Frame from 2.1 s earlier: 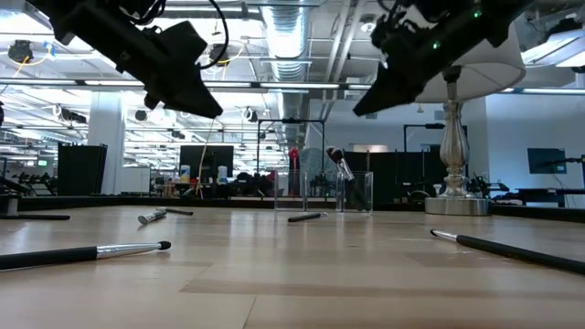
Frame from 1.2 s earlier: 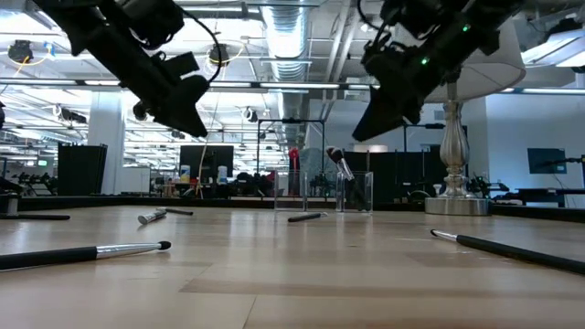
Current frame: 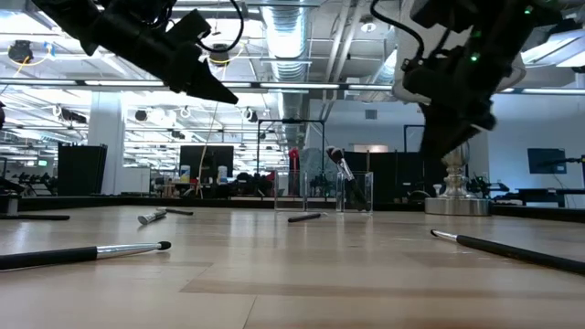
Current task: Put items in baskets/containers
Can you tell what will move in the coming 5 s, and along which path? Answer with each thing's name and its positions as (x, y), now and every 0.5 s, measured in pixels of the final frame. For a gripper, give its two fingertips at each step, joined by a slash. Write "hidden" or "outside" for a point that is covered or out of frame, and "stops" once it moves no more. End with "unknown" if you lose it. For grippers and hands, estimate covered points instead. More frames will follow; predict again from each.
large fluffy makeup brush: hidden hidden hidden hidden hidden hidden hidden hidden (580, 182) (452, 159) (368, 115)
robot's left gripper: (236, 100)/(237, 100) (238, 92)/(239, 93) (237, 87)/(238, 87) stops
robot's right gripper: (422, 165)/(427, 165) (533, 177)/(539, 181) outside outside outside outside outside outside outside (438, 162)/(439, 162) (351, 99)/(353, 99)

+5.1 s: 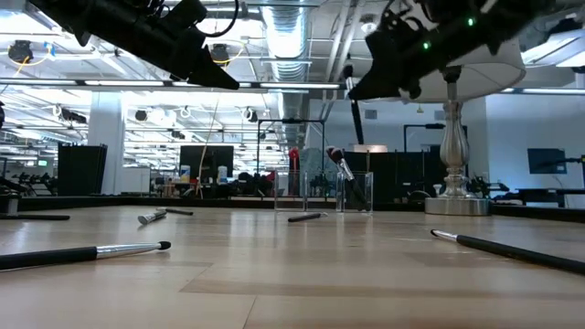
large fluffy makeup brush: (355, 105) (354, 133) (359, 154) (360, 168) (356, 180) stops
robot's left gripper: (236, 85)/(238, 85) (236, 84)/(238, 84) (236, 86)/(239, 81) (240, 82)/(242, 75) (240, 81)/(243, 73) (240, 81)/(243, 74) (242, 77)/(244, 72) (245, 68)/(246, 61) (240, 57)/(241, 49) (212, 80)/(214, 75) (204, 103)/(205, 101)
robot's right gripper: (350, 97)/(352, 97) (350, 124)/(352, 124) (354, 144)/(356, 144) (358, 156)/(361, 157) (361, 163)/(365, 164) (355, 119)/(359, 120) (371, 111)/(375, 111) (376, 117)/(381, 116) (368, 116)/(372, 114) (345, 98)/(348, 95) (343, 102)/(347, 99)

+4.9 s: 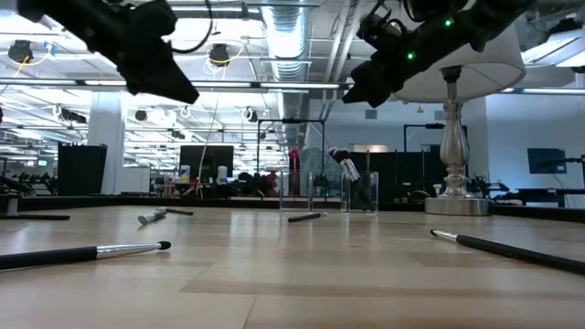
small flat makeup brush: (153, 217) (153, 217) (153, 217) (153, 217) (162, 216) (178, 216) (193, 216) (197, 216) stops
robot's left gripper: (196, 100)/(198, 97) (177, 154)/(167, 159) (169, 184)/(149, 190) (160, 202)/(143, 207) (160, 220)/(143, 224) (166, 198)/(164, 199) (219, 152)/(219, 152) (220, 145)/(219, 146) (215, 201)/(202, 201) (211, 223)/(200, 224) (206, 228)/(204, 229)

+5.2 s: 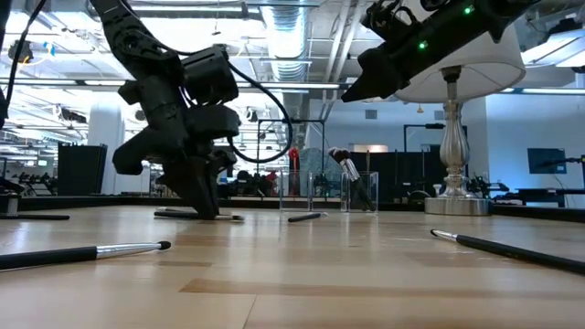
small flat makeup brush: (199, 216) (243, 135) (268, 73) (250, 38) (264, 4) (273, 3) (279, 1) stops
robot's left gripper: (211, 219)/(210, 220) (264, 122)/(263, 122) (276, 59)/(275, 59) (253, 26)/(252, 25) outside outside outside outside outside outside outside
robot's right gripper: (343, 100)/(346, 98) (344, 100)/(347, 98) (344, 101)/(347, 99) (314, 78)/(317, 79) (296, 33)/(299, 39) outside/(296, 12) outside outside/(281, 12) outside outside outside

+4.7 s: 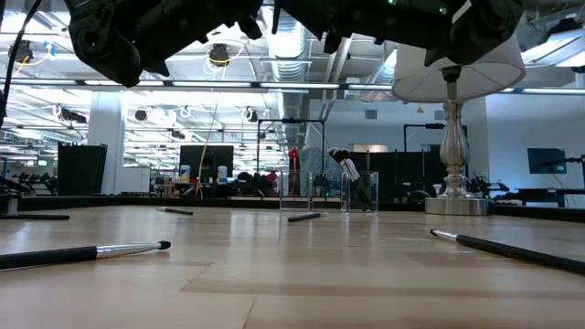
small flat makeup brush: (278, 1) (279, 4) (287, 44) (291, 79) (292, 111) (292, 133) (292, 141) (298, 136) (311, 136) (321, 151) (323, 165)
robot's right gripper: outside outside (280, 45)/(280, 45) (294, 80)/(294, 81) (292, 112)/(292, 113) (288, 137)/(289, 138) (287, 146)/(287, 146) (288, 145)/(288, 146) (308, 135)/(309, 136) (316, 151)/(318, 151) (320, 157)/(323, 158)

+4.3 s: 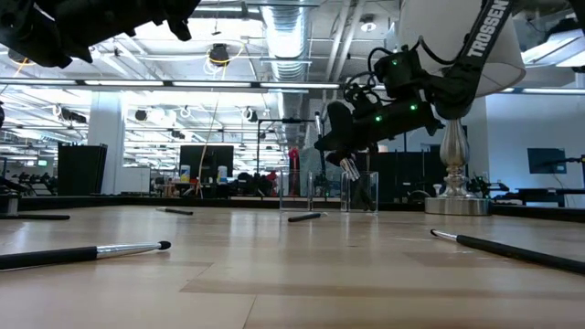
small flat makeup brush: (321, 145) (322, 159) (324, 173) (325, 186) stops
thin black makeup brush: (510, 251) (510, 251) (510, 251) (510, 251) (510, 251) (510, 251) (510, 251) (510, 251) (508, 250) (498, 229) (472, 152)
robot's right gripper: (316, 146)/(316, 147) (320, 155)/(320, 155) (320, 157)/(324, 159) (320, 123)/(323, 125) (360, 141)/(363, 142) (408, 172)/(413, 172) (442, 196)/(456, 195) (466, 230)/(477, 226) (471, 250)/(478, 247) (495, 266)/(496, 265) (422, 124)/(422, 124)

